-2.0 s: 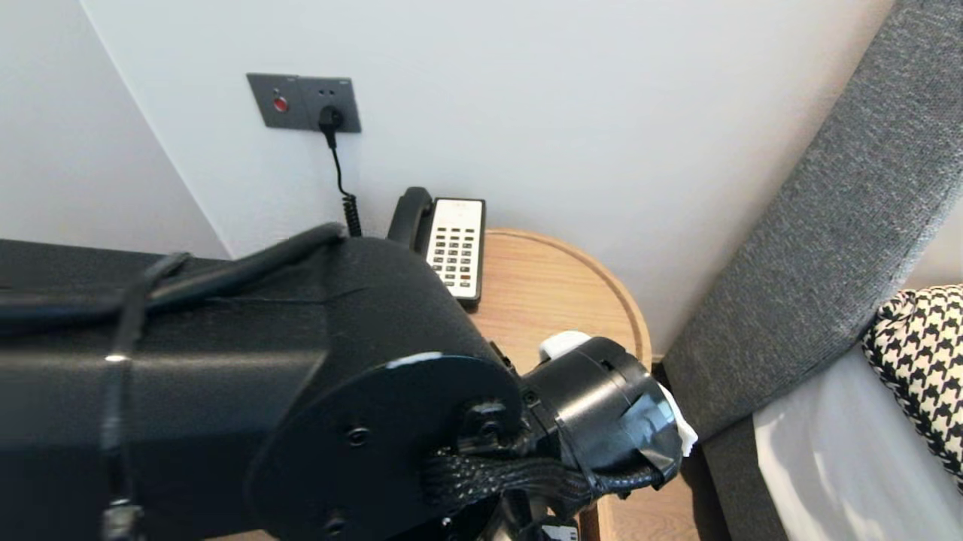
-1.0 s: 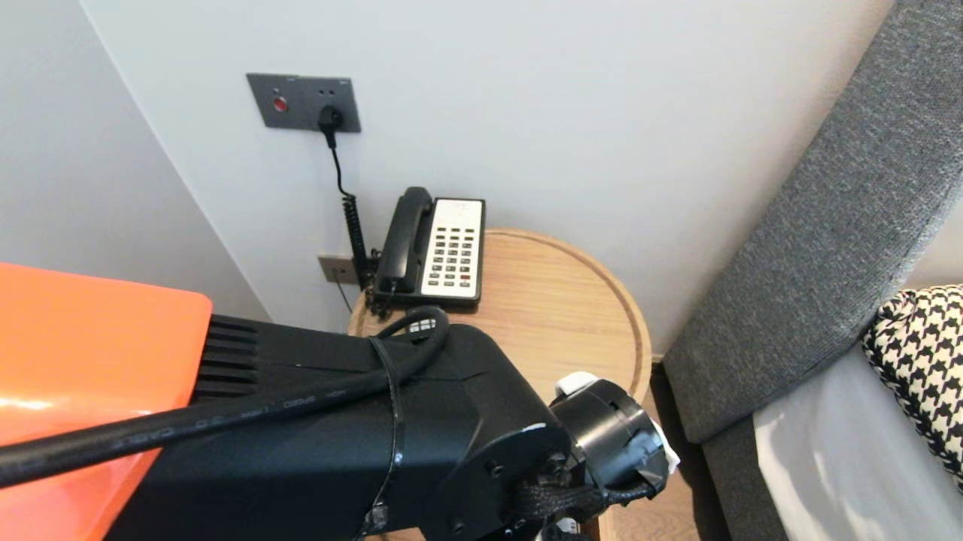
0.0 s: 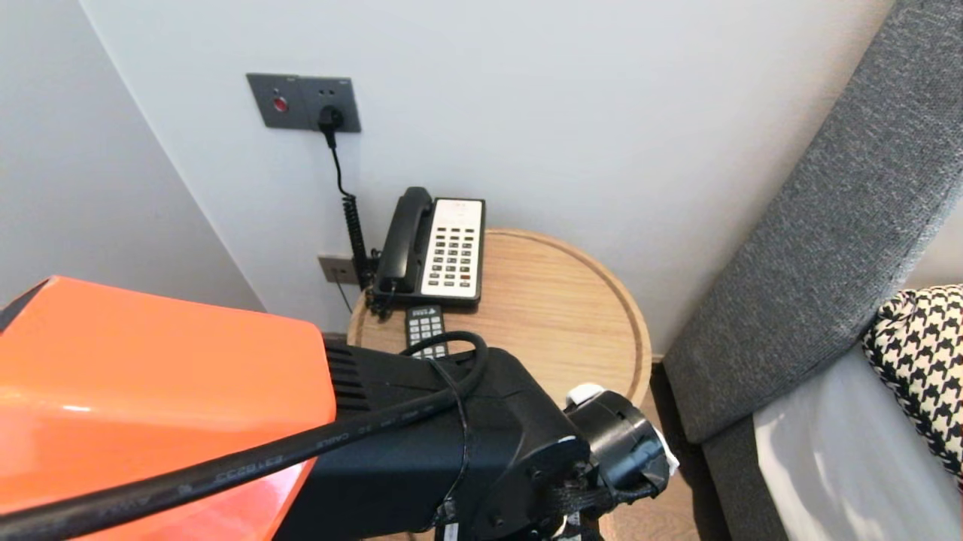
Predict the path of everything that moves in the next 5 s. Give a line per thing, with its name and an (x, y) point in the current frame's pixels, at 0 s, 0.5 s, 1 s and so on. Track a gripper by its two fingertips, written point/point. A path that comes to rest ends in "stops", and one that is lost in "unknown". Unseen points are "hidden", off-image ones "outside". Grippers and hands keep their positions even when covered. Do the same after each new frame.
white round container: hidden hidden hidden hidden hidden hidden hidden hidden hidden (504, 409) (498, 387)
robot's left gripper: outside outside outside outside outside outside outside (464, 533)/(540, 539) (458, 516)/(539, 522) (465, 437)/(549, 442) (460, 371)/(533, 370)

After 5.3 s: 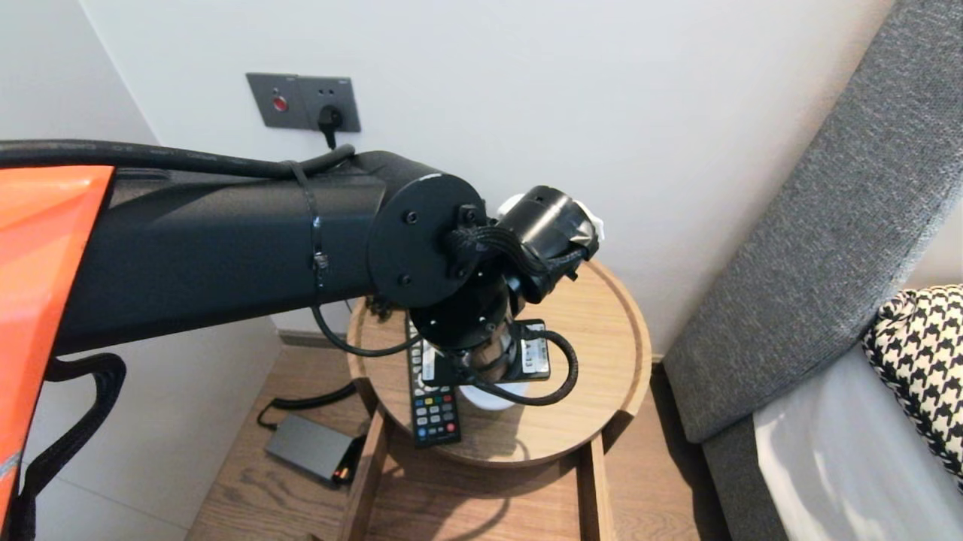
white round container: (494, 370) (489, 384) (487, 396) (494, 402) stops
robot's left gripper: (462, 372)/(531, 369) (457, 383)/(526, 383) (458, 400)/(529, 401) (464, 402)/(533, 403) (460, 406)/(537, 408) (457, 394)/(546, 394) (441, 372)/(504, 368) (267, 474)/(269, 474) outside outside outside

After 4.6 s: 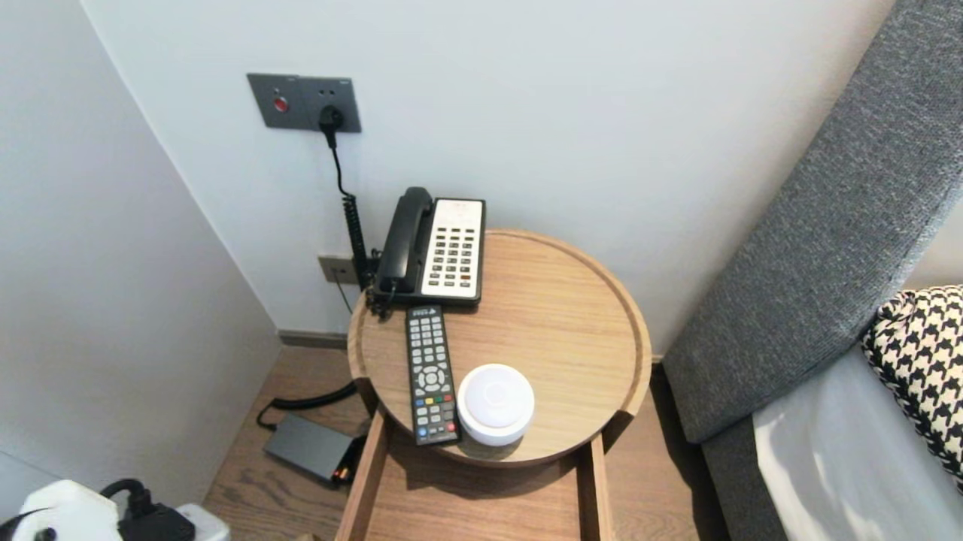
wooden drawer with curved front: (480, 523) (480, 523) (480, 523) (480, 523) (480, 523) (480, 523) (480, 523) (481, 517) (482, 497) (484, 476) (486, 452)
robot's left gripper: outside outside outside outside outside outside outside outside outside outside (427, 530)/(429, 530)

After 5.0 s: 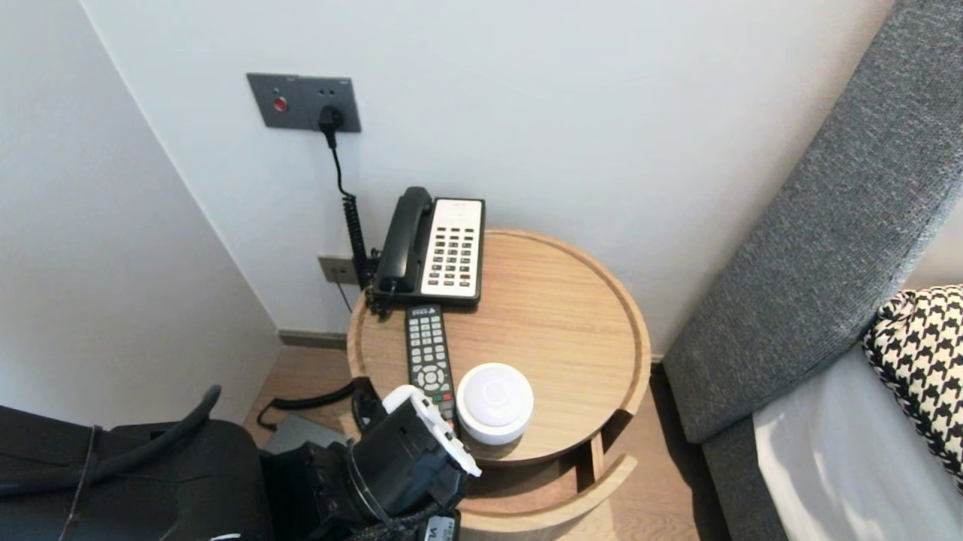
wooden drawer with curved front: (486, 452) (489, 434) (490, 423) stops
robot's left gripper: (427, 530)/(429, 530) (440, 506)/(441, 507) (447, 494)/(449, 494) (447, 482)/(449, 483) (435, 492)/(437, 492) (395, 523)/(396, 523) outside (148, 498)/(151, 498) (31, 509)/(34, 509) outside outside

